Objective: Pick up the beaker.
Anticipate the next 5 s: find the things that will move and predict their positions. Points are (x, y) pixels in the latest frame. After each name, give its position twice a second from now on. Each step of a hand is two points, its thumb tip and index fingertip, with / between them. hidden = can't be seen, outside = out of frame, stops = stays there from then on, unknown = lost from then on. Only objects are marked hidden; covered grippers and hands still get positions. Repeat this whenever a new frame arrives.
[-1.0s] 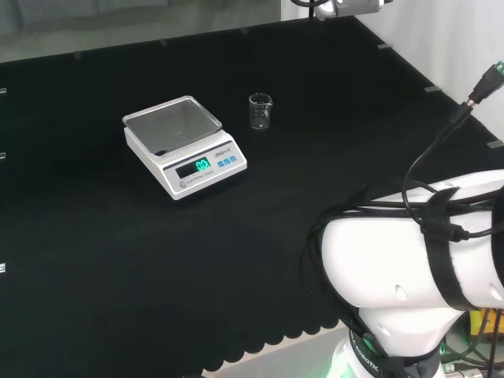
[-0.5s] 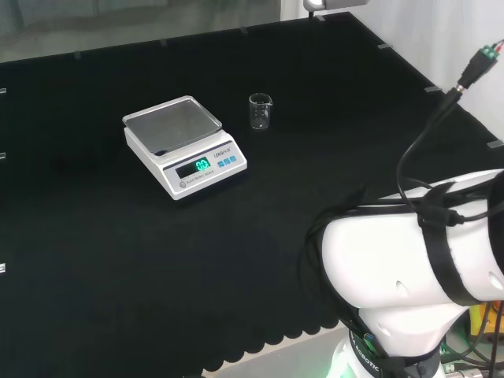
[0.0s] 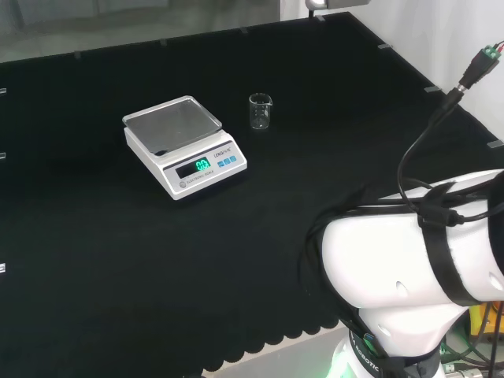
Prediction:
white robot hand: outside outside (260, 23)/(321, 26) (258, 34)/(316, 35) (251, 46)/(304, 43) (241, 59)/(290, 54) (239, 74)/(282, 67) (239, 91)/(280, 82) (241, 103)/(278, 92) (245, 112)/(276, 99) (248, 120)/(275, 106)

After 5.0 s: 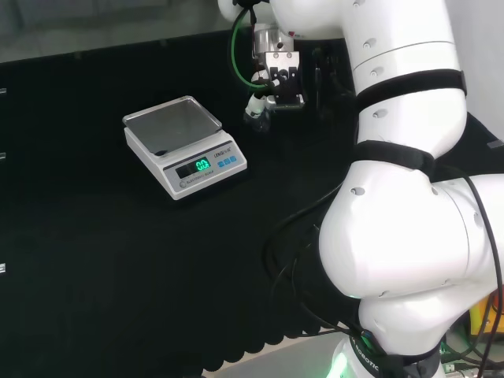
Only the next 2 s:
small clear glass beaker: (261, 113) (258, 111) (257, 106) (256, 92) (254, 82)
white robot hand: (248, 120)/(275, 106) (246, 116)/(272, 103) (244, 108)/(270, 96) (242, 92)/(270, 82) (240, 82)/(269, 72)

